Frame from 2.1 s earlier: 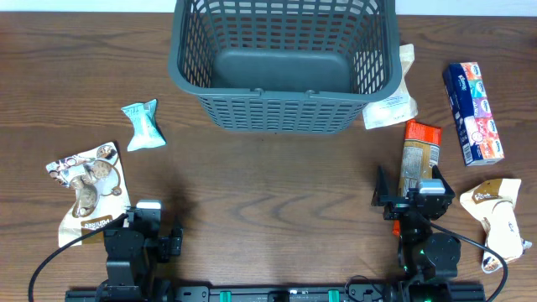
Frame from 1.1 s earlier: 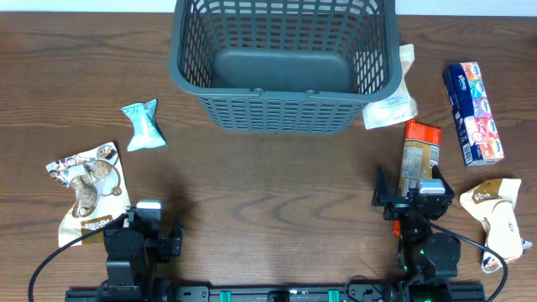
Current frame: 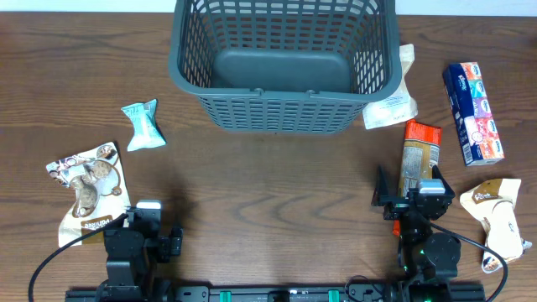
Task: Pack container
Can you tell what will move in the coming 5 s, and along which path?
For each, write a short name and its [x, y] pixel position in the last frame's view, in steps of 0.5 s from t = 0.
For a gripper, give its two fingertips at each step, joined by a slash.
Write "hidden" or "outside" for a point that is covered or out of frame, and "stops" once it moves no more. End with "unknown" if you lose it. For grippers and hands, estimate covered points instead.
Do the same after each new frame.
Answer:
orange spaghetti packet: [418, 185] [418, 185] [418, 185] [418, 185] [418, 185] [418, 185] [418, 185] [419, 183] [424, 172] [441, 141] [459, 64]
robot's right gripper: [382, 167]/[429, 168] [380, 177]/[425, 178] [404, 189]/[454, 197] [401, 168]/[451, 175] [414, 140]/[460, 151] [401, 168]/[442, 182] [404, 168]/[441, 185] [411, 172]/[423, 178] [418, 168]/[421, 169] [443, 129]/[447, 130] [462, 51]/[467, 51]

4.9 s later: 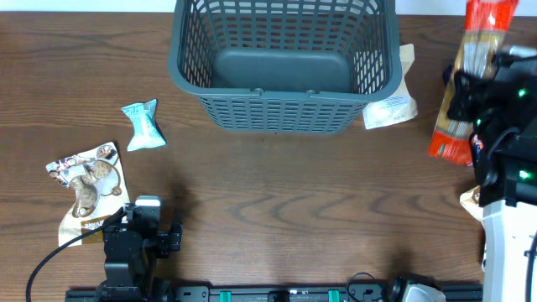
orange spaghetti packet: [472, 77] [407, 18] [337, 31] [295, 54] [294, 92] [294, 99] stops
robot's right gripper: [466, 70]/[471, 71] outside [293, 6]/[295, 1] [295, 61]/[296, 57] [291, 87]/[299, 51] [298, 9]/outside outside [406, 28]/[448, 30] [383, 56]/[419, 56] [375, 66]/[410, 67] [378, 78]/[414, 78]

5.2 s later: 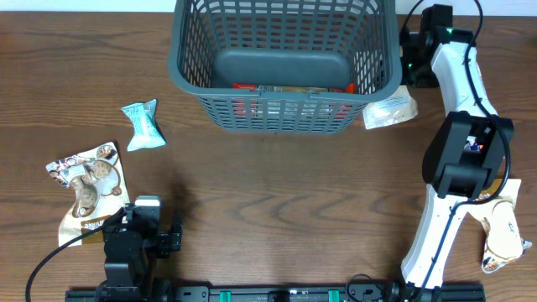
plain cream pouch: [389, 87] [390, 89] [391, 88] [400, 70] [418, 26] [372, 45] [326, 64] [289, 79] stops
robot's right gripper: [377, 83]/[412, 83] [372, 96]/[406, 96] [384, 93]/[388, 93] [391, 77]/[392, 77] [453, 9]/[453, 9] [348, 21]/[348, 21] [302, 47]/[302, 47] [291, 81]/[300, 39] [318, 41]/outside [476, 54]/[534, 56] [481, 91]/[527, 90]

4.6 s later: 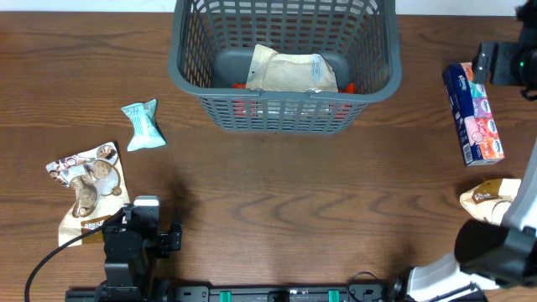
Kleenex tissue multipack: [473, 113] [473, 113] [473, 113] [472, 113] [470, 113] [469, 111] [463, 104] [479, 15] [374, 9] [285, 23] [285, 49]
robot's right gripper: [482, 68]/[535, 73] [482, 98]/[526, 96] [466, 108]/[504, 106] [446, 104]/[481, 101] [447, 106]/[475, 104] [455, 104]/[468, 103] [450, 96]/[462, 97] outside outside [275, 44]/[278, 28] [275, 51]/[284, 23]

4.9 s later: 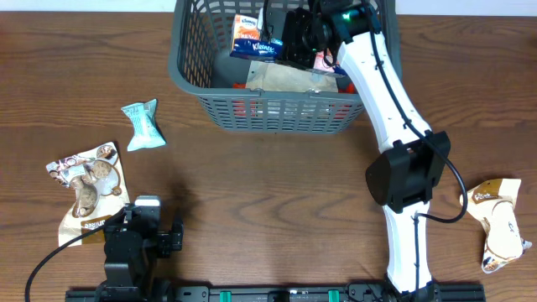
Kleenex tissue multipack: [289, 45] [274, 58] [266, 66] stops
robot's right gripper: [277, 58]/[283, 35] [279, 24]/outside outside [531, 66]/outside [512, 98]/outside [454, 181]/[503, 203] [461, 189]/[512, 207] [447, 186]/[492, 187] [473, 203]/[516, 207] [472, 212]/[512, 214] [476, 217]/[517, 219]

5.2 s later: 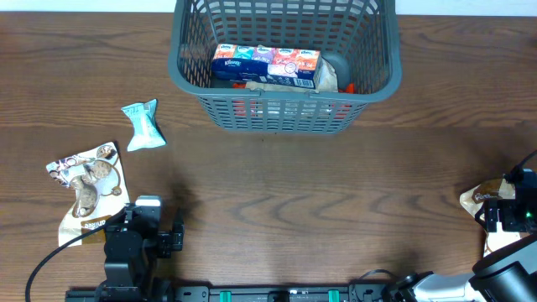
cream snack bag with brown label: [497, 222] [497, 222] [497, 222] [497, 222] [497, 222] [497, 222] [497, 222] [496, 221] [492, 213] [487, 199] [487, 117]
robot's right gripper: [478, 217]/[519, 218] [475, 213]/[515, 215] [469, 207]/[507, 209] [476, 206]/[517, 206] [472, 205]/[513, 205] [470, 206]/[510, 207] [470, 207]/[510, 209] [463, 214]/[503, 216] [479, 214]/[484, 214] [480, 194]/[480, 194] [485, 110]/[485, 110]

